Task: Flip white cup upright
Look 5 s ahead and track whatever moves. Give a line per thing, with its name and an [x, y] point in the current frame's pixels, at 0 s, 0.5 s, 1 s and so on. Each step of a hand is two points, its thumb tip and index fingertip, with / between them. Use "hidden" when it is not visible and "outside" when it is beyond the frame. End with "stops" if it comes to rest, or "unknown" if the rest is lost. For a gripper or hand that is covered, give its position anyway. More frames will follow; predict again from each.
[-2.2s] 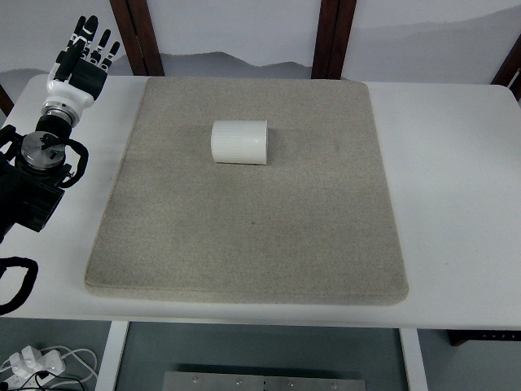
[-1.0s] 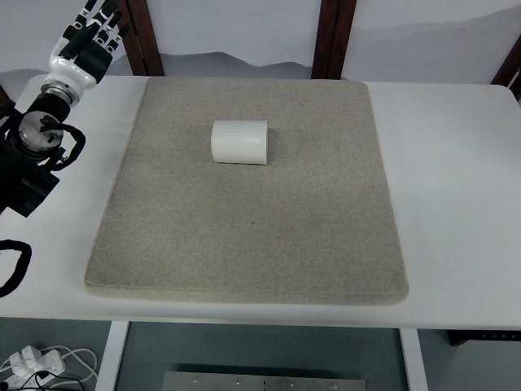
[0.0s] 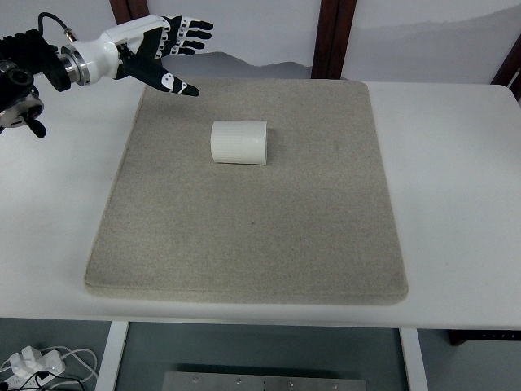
white cup: [239, 142] [239, 142] [239, 142] [239, 142] [240, 143] [241, 144] [244, 138] [254, 113] [259, 89] [242, 69] [234, 74]
black and white robot hand: [198, 93]/[212, 27] [210, 139]/[242, 81] [218, 151]/[251, 99] [230, 155]/[260, 106] [239, 158]/[268, 116] [242, 159]/[269, 124] [246, 153]/[271, 117] [255, 127]/[273, 86] [259, 101]/[269, 55] [238, 76]/[234, 33] [228, 80]/[217, 40]

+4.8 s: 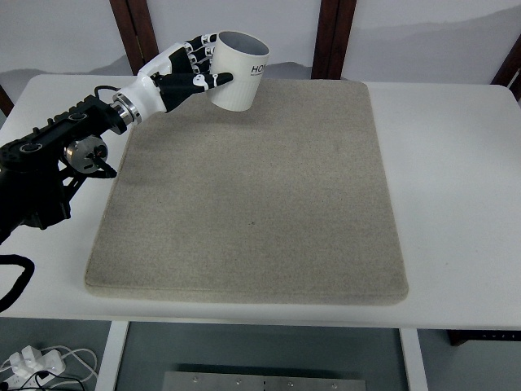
white cup: [238, 71] [227, 78] [227, 93] [227, 104] [227, 114] [227, 120] [225, 130] [215, 139] [207, 142] stops
black and white robot hand: [232, 77]/[223, 36] [221, 86]/[207, 46] [221, 101]/[208, 62] [221, 112]/[210, 73] [222, 121]/[212, 82] [222, 123]/[212, 82] [220, 122]/[212, 77] [219, 122]/[212, 72] [211, 93]/[204, 45] [176, 42]/[164, 13] [151, 18]/[137, 0]

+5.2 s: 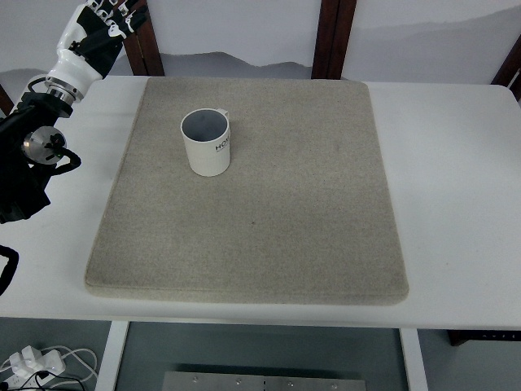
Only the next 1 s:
black and white robot hand: [145, 16]/[130, 0] [151, 18]/[126, 0] [155, 19]/[131, 0]

